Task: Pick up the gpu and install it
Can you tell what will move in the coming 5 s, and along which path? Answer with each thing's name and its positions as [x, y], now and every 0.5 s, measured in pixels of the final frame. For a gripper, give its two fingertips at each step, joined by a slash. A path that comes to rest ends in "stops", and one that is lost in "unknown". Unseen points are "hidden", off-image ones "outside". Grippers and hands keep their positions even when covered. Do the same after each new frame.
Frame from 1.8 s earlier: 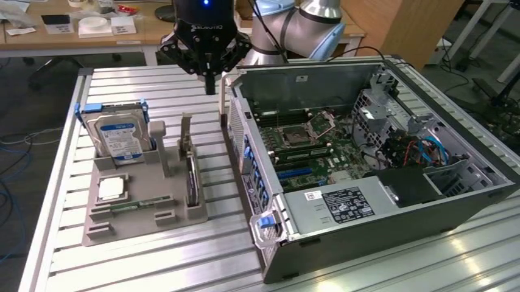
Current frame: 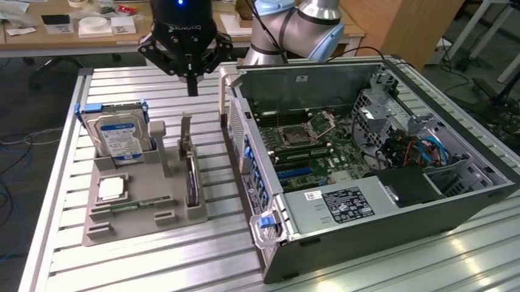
gripper: [193, 93]/[193, 93] [188, 94]/[188, 94] [184, 94]/[183, 94] [179, 95]/[178, 95] [174, 95]/[174, 95] [168, 96]/[168, 96] [163, 96]/[163, 96] [159, 96]/[159, 96] [161, 96]/[160, 96] [166, 96]/[166, 96] [166, 96]/[166, 96]

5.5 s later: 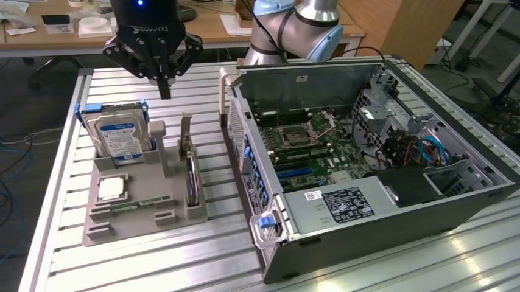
gripper: [166, 96]/[166, 96] [167, 96]/[165, 96] [173, 96]/[159, 97] [180, 94]/[151, 96] [184, 95]/[147, 97] [187, 96]/[151, 99] [189, 101]/[154, 105] [192, 111]/[156, 115] [194, 115]/[159, 119] [194, 119]/[160, 123] [195, 123]/[161, 127]

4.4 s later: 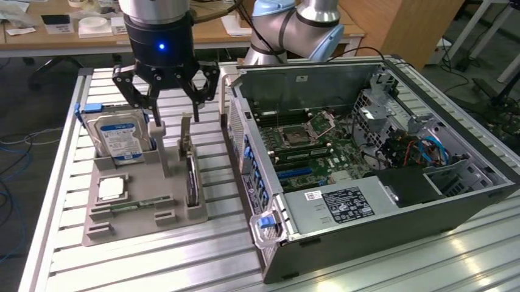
gripper: [194, 118]/[160, 122] [195, 122]/[161, 126] [195, 126]/[161, 129] [195, 129]/[162, 133] [195, 132]/[163, 136] [196, 135]/[163, 139] [196, 138]/[164, 142] [196, 142]/[165, 146] [196, 144]/[165, 149] [197, 147]/[166, 151] [197, 149]/[166, 153]

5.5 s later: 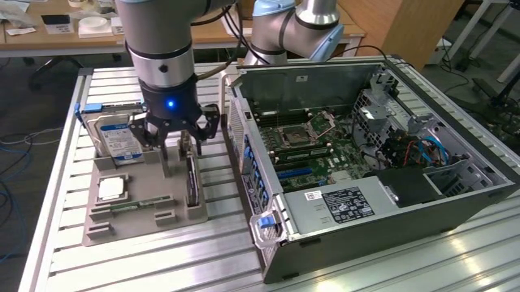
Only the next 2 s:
gripper: [197, 152]/[166, 156] [198, 156]/[167, 160] [199, 159]/[169, 163] [201, 162]/[171, 166] [204, 164]/[174, 168]

